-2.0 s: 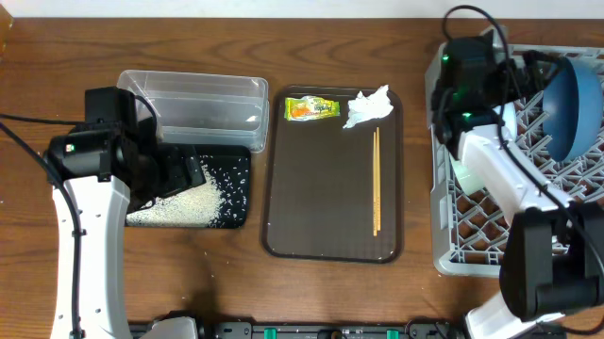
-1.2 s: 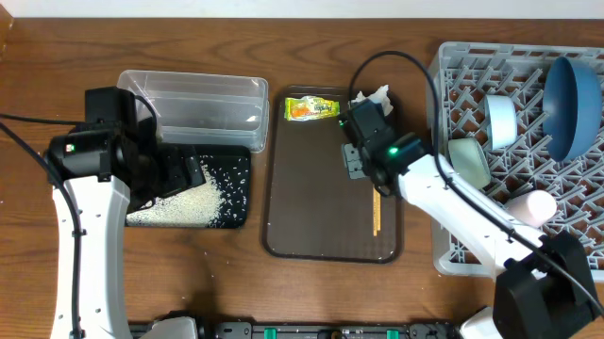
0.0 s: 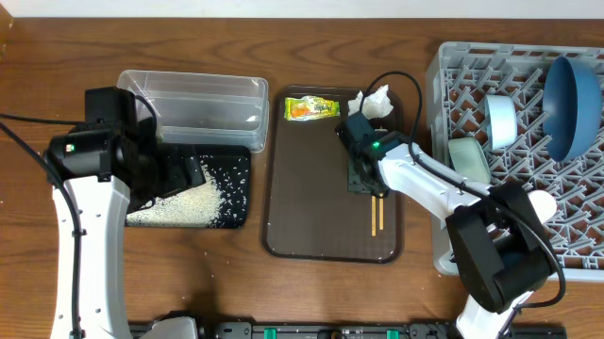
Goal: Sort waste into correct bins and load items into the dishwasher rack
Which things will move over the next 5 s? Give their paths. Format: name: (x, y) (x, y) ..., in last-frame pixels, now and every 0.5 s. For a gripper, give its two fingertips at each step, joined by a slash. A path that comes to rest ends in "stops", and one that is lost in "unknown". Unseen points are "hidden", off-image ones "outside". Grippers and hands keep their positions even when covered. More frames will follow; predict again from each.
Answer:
first wooden chopstick: (374, 184) (374, 184) (406, 154) (456, 115) (484, 111) (488, 134) (493, 157) (506, 160) (516, 152) (526, 136) (520, 139)
robot's right gripper: (368, 181)/(375, 182) (374, 187)/(374, 187) (384, 162)/(384, 162) (465, 116)/(465, 116) (472, 125)/(472, 125) (460, 125)/(460, 125) (487, 167)/(487, 167) (511, 164)/(511, 164) (503, 152)/(503, 152) (530, 143)/(530, 143) (541, 133)/(557, 134)

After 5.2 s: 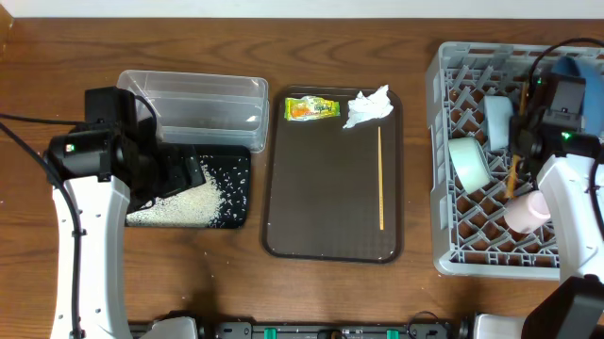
first wooden chopstick: (518, 140) (508, 159) stops
second wooden chopstick: (380, 178) (380, 178) (380, 178) (400, 167) (457, 134) (490, 129) (502, 149) (507, 158) stops
robot's right gripper: (526, 130)/(568, 131) (431, 120)/(456, 113) (382, 158)/(397, 157) (378, 178)/(379, 178) (407, 144)/(407, 144) (528, 125)/(528, 125) (501, 125)/(531, 127) (398, 177)/(445, 156) (420, 190)/(474, 175) (463, 186)/(520, 186) (450, 186)/(502, 186)

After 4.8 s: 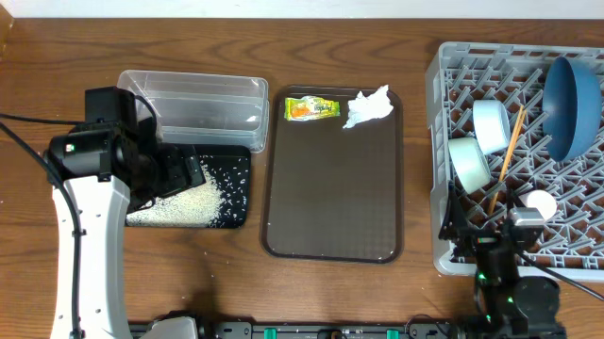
robot's left gripper: (155, 191)/(201, 174) (155, 191)/(201, 174) (155, 191)/(201, 174) (184, 146)/(226, 132) (307, 129)/(344, 146) (345, 103)/(375, 119) (353, 119)/(374, 130) (359, 114)/(360, 114) (333, 71)/(360, 83) (365, 113)/(383, 128) (363, 122)/(363, 122)

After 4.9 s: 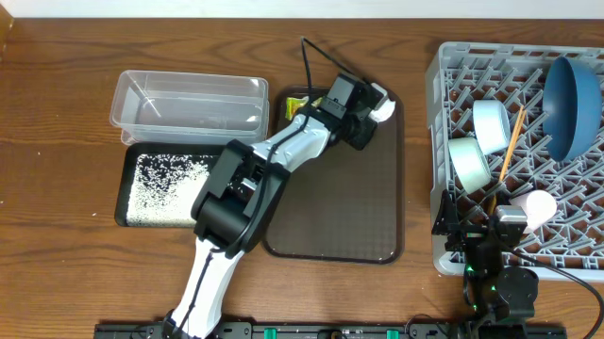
crumpled white napkin: (376, 108) hidden (231, 121) stops
yellow-green snack wrapper: (313, 108) (313, 108) (313, 108) hidden hidden hidden hidden (291, 113) (261, 108) (243, 105) (243, 105)
robot's left gripper: (369, 124)/(370, 124) (268, 84)/(269, 84) (226, 104)/(254, 90) (317, 92)/(344, 113) (317, 109)/(338, 131) (322, 120)/(329, 126) (321, 132)/(321, 133) (283, 92)/(284, 92) (225, 83)/(262, 99) (176, 109)/(230, 124) (154, 152)/(217, 168)

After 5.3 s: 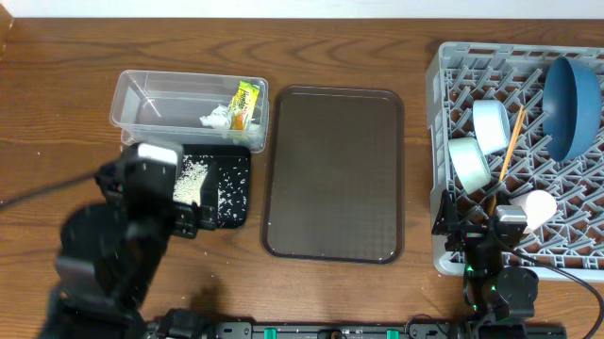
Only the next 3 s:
robot's left gripper: (150, 147)/(215, 164) (158, 179)/(217, 186) (179, 188)/(230, 195) stops

